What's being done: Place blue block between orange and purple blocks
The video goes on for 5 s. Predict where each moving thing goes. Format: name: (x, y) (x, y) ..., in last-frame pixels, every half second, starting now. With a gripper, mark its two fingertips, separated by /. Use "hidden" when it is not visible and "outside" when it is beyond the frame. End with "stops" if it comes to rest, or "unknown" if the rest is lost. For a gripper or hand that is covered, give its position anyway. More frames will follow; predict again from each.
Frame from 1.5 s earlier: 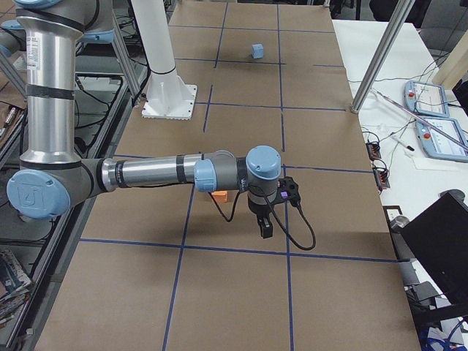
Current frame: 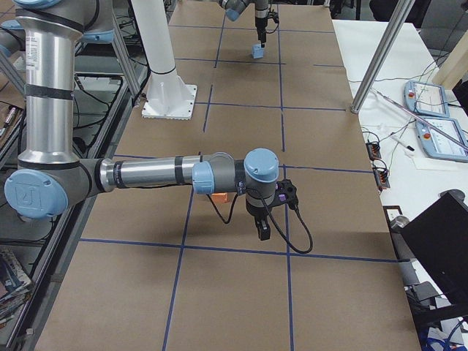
light blue block: (257, 51) (260, 53) (262, 55) (261, 65) (258, 82) (256, 98) (256, 102) stops
left gripper: (265, 240)/(264, 235) (264, 240)/(263, 236) (264, 241)/(263, 237) (263, 242)/(262, 237) (262, 243)/(262, 238) (262, 245)/(261, 240) (265, 240)/(265, 235) (270, 233)/(269, 228) (275, 215)/(274, 211) (277, 167)/(277, 164) (266, 133)/(266, 129)
right gripper: (263, 48)/(263, 44) (265, 52)/(265, 48) (267, 56)/(267, 52) (266, 68)/(265, 62) (262, 86)/(262, 80) (260, 102)/(259, 95) (266, 89)/(266, 83) (275, 65)/(275, 60) (282, 47)/(282, 43) outside outside

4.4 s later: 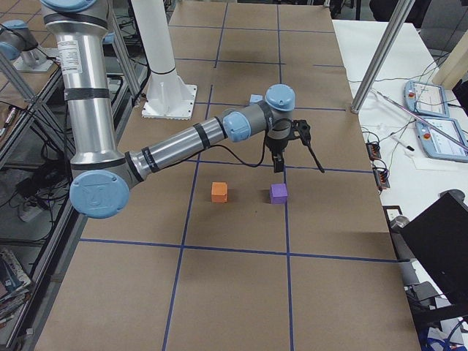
light blue block: (256, 103) (256, 103) (256, 103) (256, 103) (256, 103) (257, 109) (260, 118) (259, 139) (255, 172) (252, 180) (249, 188)
left gripper: (279, 173)/(279, 169) (268, 138)/(268, 135) (257, 104)/(257, 100) (254, 101)/(255, 96) (254, 107)/(255, 100) (256, 114)/(257, 107) (258, 124)/(259, 116) (258, 145)/(259, 137) (257, 178)/(257, 170) (259, 188)/(259, 180) (262, 197)/(261, 190)

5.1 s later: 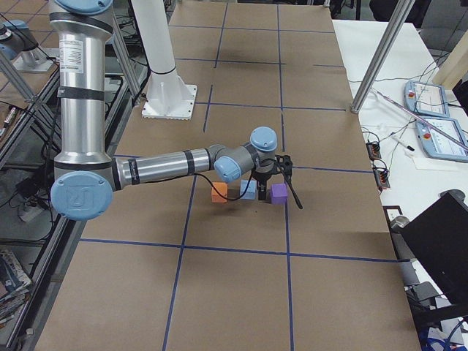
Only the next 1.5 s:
left gripper: (263, 200)/(262, 192) (269, 226)/(268, 221) (265, 235)/(264, 231) (259, 242)/(259, 238)

